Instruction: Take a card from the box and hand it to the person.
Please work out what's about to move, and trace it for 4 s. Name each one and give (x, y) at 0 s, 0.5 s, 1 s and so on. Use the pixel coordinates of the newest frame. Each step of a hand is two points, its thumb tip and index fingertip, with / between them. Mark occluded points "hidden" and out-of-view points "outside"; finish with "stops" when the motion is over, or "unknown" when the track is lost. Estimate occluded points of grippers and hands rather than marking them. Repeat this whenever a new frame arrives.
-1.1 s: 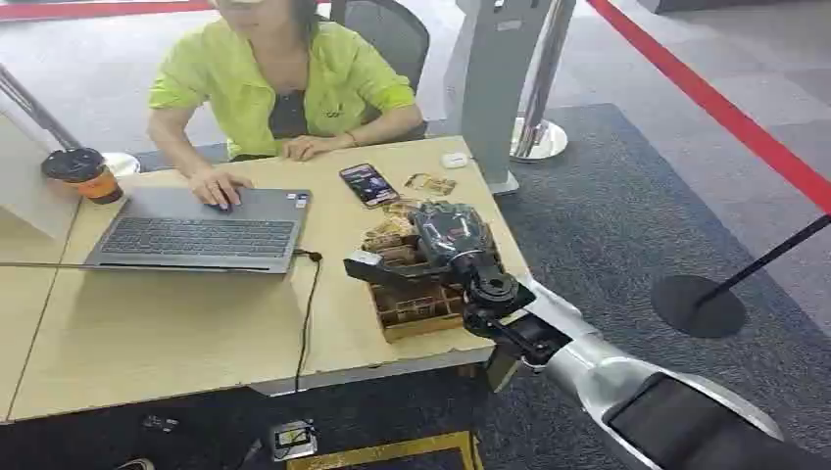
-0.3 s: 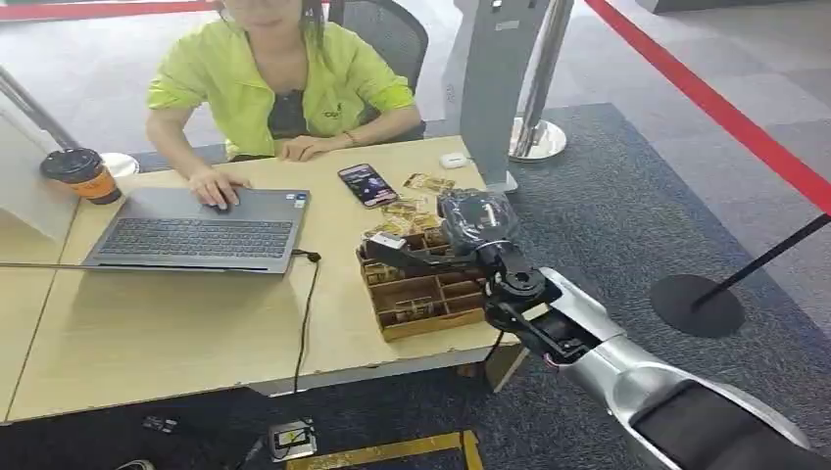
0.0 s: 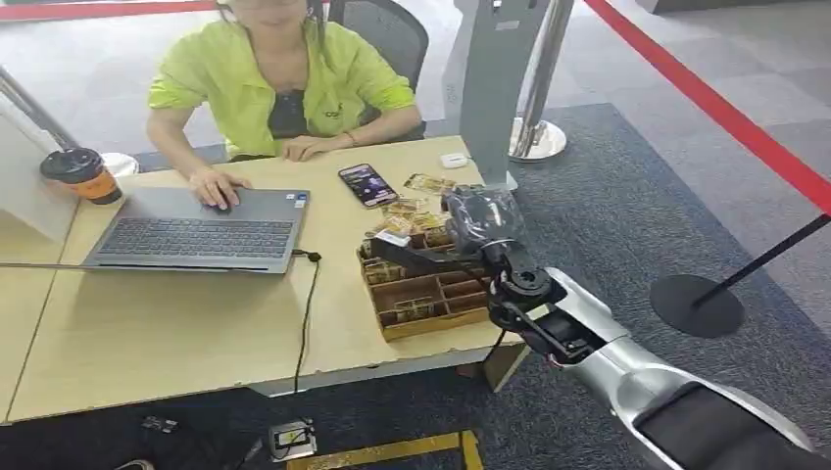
human hand on the right: (290, 143)/(279, 157) (290, 143)/(280, 157) (290, 143)/(280, 157) (290, 143)/(280, 157) (292, 143)/(283, 157) (292, 143)/(283, 157) (292, 143)/(283, 157) (343, 153)/(351, 156) (393, 162)/(419, 156)
five-fingered robot hand: (447, 218)/(449, 193) (444, 218)/(444, 196) (443, 221)/(444, 197) (441, 224)/(442, 202) (438, 230)/(438, 208) (435, 232)/(434, 210) (435, 225)/(430, 205) (424, 188)/(414, 164) (413, 151)/(399, 123)

